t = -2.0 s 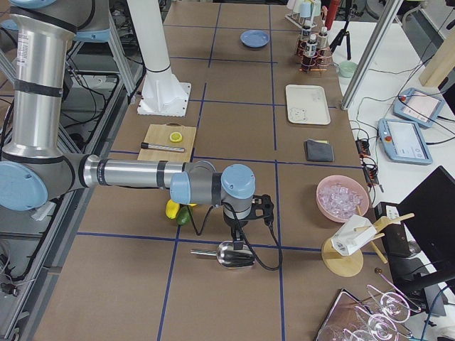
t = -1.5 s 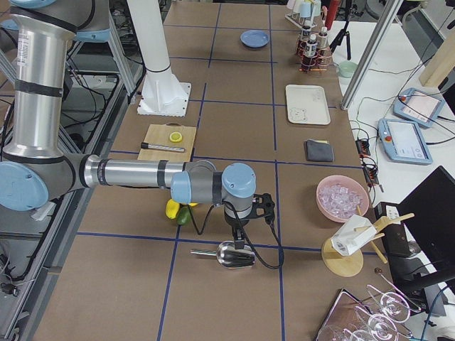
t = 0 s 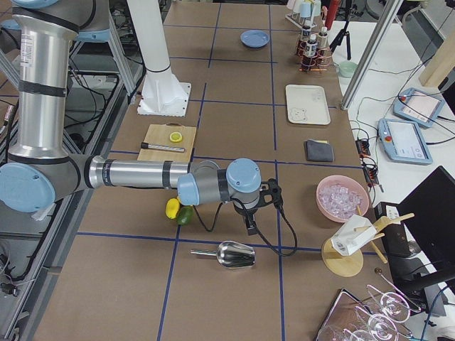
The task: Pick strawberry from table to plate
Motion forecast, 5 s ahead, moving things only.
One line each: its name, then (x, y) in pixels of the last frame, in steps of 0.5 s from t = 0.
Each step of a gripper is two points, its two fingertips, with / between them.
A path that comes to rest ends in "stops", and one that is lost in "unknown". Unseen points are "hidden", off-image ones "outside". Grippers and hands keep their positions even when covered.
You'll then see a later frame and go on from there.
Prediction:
blue plate: (255, 39) (255, 39) (255, 39) (255, 39) (255, 39) (255, 39) (254, 46) (253, 60) (253, 75) (248, 84) (242, 92)
robot's left gripper: outside (260, 7)/(254, 12) (255, 19)/(253, 22) (252, 28)/(251, 30) (251, 30)/(250, 32) (251, 33)/(250, 35) (252, 35)/(252, 36) (255, 35)/(255, 35) (253, 63)/(253, 63) (244, 85)/(244, 85) (240, 88)/(240, 88)
robot's right gripper: (244, 204)/(250, 228) (243, 205)/(249, 230) (241, 207)/(247, 231) (241, 207)/(247, 231) (241, 207)/(247, 231) (241, 206)/(247, 230) (241, 206)/(247, 230) (241, 206)/(247, 231) (239, 208)/(244, 232) stops

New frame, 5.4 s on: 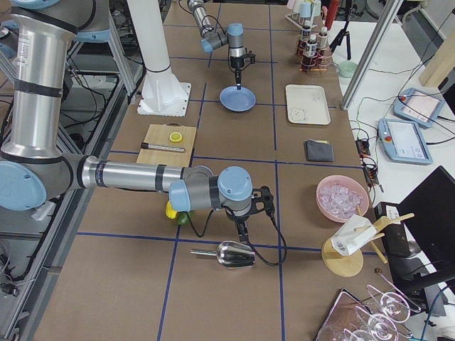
robot's left gripper: (239, 89)/(239, 89) (239, 88)/(238, 90) (250, 68)/(247, 74) (272, 26)/(265, 33) outside/(266, 0) outside stops
robot's right gripper: (237, 210)/(243, 234) (239, 208)/(245, 232) (249, 184)/(258, 207) (250, 168)/(258, 190) (249, 147)/(255, 166) (245, 146)/(249, 162) (236, 169)/(240, 186) (234, 184)/(238, 201) (235, 185)/(239, 201) (236, 187)/(239, 201) (238, 191)/(240, 198)

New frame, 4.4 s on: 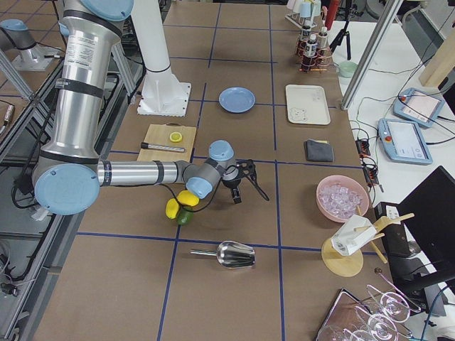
robot's right gripper: (236, 187)/(239, 201) (237, 190)/(240, 199) (241, 183)/(242, 189) (251, 146)/(252, 152) (248, 108)/(248, 112) (244, 97)/(244, 101) (239, 98)/(239, 102) (237, 100)/(236, 103) (240, 93)/(239, 101) (256, 95)/(257, 106) (277, 131)/(285, 144)

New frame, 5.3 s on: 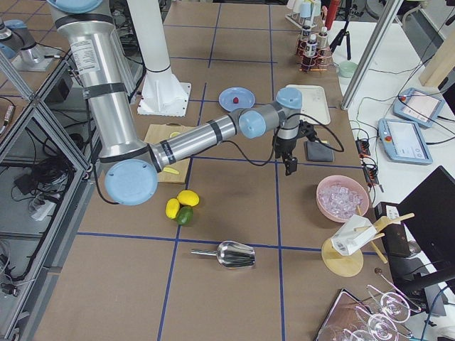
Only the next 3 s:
robot's right gripper: (277, 160)/(287, 175) (256, 212)/(262, 233) (243, 218)/(245, 243) (239, 222)/(240, 247) stops

